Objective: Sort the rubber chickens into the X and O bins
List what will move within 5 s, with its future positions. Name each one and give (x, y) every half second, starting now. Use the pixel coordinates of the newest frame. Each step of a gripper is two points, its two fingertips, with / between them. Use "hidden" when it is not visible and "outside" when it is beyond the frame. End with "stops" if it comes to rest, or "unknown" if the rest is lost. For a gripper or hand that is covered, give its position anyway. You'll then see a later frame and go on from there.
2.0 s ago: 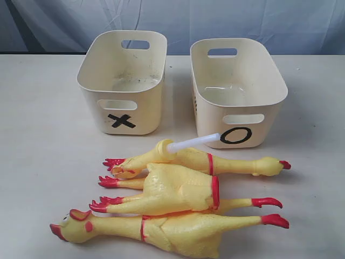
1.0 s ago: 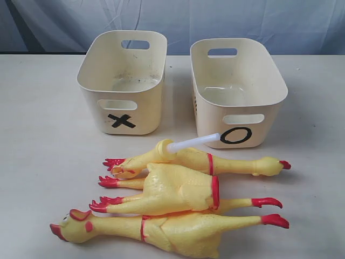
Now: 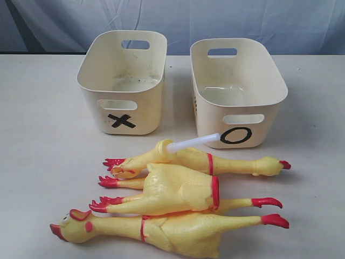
robot's right gripper: outside outside outside outside outside (216, 4)/(216, 4) outside (332, 40)/(332, 40) (321, 13)/(321, 13) (331, 37)/(331, 37) (281, 90)/(281, 90)

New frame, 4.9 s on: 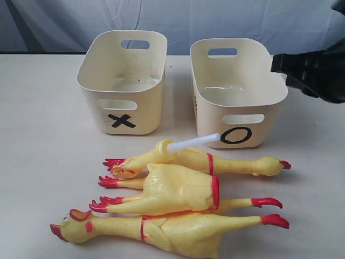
rubber chicken head with white tube: (156, 156) (156, 156) (156, 156) (156, 156) (155, 156) (155, 156) (136, 164) (105, 171) (98, 97) (126, 24) (142, 37)
robot's right gripper: (292, 77)/(292, 77) (211, 145)/(211, 145) (212, 113)/(212, 113) (222, 118)/(222, 118) (208, 141)/(226, 134) (202, 141)/(220, 136) (206, 137)/(212, 136) (175, 136)/(179, 137) (164, 33)/(168, 37) outside outside

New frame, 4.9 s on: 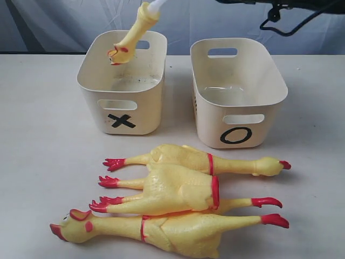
rubber chicken head with white tube: (141, 26) (147, 82) (145, 84) (143, 86) stops
headless rubber chicken body: (169, 192) (169, 192) (169, 191) (168, 191) (167, 190) (167, 190) (167, 190) (167, 189) (167, 187) (163, 179) (195, 195)
whole rubber chicken: (172, 228) (172, 228) (169, 227) (166, 226) (163, 225) (163, 225) (163, 225) (161, 223) (160, 219) (174, 242) hidden
whole rubber chicken: (191, 165) (191, 165) (191, 163) (191, 162) (191, 160) (191, 160) (191, 160) (191, 159) (191, 155) stops
robot's right gripper: outside (151, 13)/(166, 22) (163, 91)/(173, 82) (204, 200)/(210, 178) (198, 179)/(208, 159) (192, 188)/(209, 174) (194, 184)/(201, 163) (178, 197)/(183, 175) (182, 194)/(186, 175) (167, 164)/(171, 147) (158, 77)/(158, 77)

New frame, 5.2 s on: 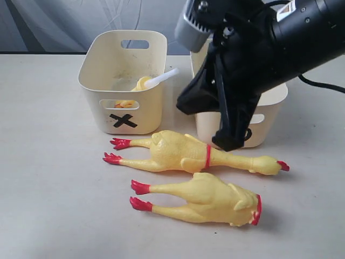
headless rubber chicken body: (208, 201) (206, 200) (206, 200) (206, 202) (202, 204) (195, 207) (193, 208) (193, 208) (193, 208) (193, 209) (134, 161)
robot's right gripper: (180, 106)/(181, 104) (192, 149)/(200, 117) (182, 172)/(190, 147) (188, 188)/(194, 164) (183, 190)/(188, 178) (164, 163)/(169, 150) (163, 175)/(173, 147) (169, 189)/(178, 163) (179, 204)/(189, 181) (179, 208)/(187, 194) (127, 180)/(135, 167)

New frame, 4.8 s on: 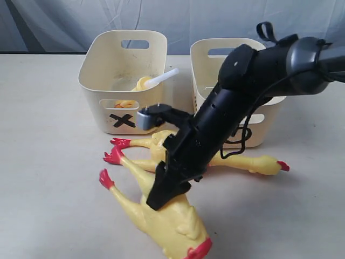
rubber chicken head with white tube: (142, 89) (142, 89) (142, 89) (113, 93) (108, 94) (108, 94) (108, 94) (108, 94) (108, 94) hidden hidden
headless rubber chicken body: (163, 210) (91, 88) (116, 4) (131, 58) (134, 69) (134, 69) (134, 69) (134, 69) (134, 69) hidden hidden
whole rubber chicken: hidden hidden hidden hidden hidden hidden hidden hidden (46, 254) (90, 206) (143, 118)
robot's right gripper: (154, 210)/(162, 197) (87, 82)/(102, 74) outside (109, 16)/(133, 11) (89, 152)/(105, 134) outside outside outside outside (75, 231)/(81, 208) (88, 108)/(96, 87)

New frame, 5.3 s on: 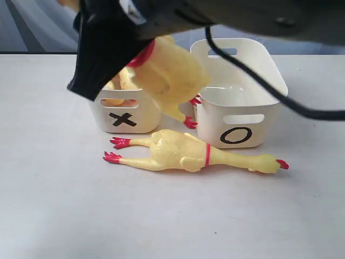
whole rubber chicken: (154, 62) (226, 11) (248, 23) (211, 56) (211, 60) stops
whole rubber chicken: (191, 154) (191, 154) (191, 154) (191, 154) (191, 154) (191, 154) (191, 154) (191, 154) (191, 154) (163, 113) (134, 70)
robot's right gripper: (93, 27)/(105, 3) outside outside (205, 21)/(232, 9) (168, 82)/(180, 64) (152, 133)/(157, 115) (155, 146)/(158, 125) (156, 148)/(160, 123) (157, 155)/(162, 134) (154, 175)/(159, 159) (102, 102)/(111, 86)

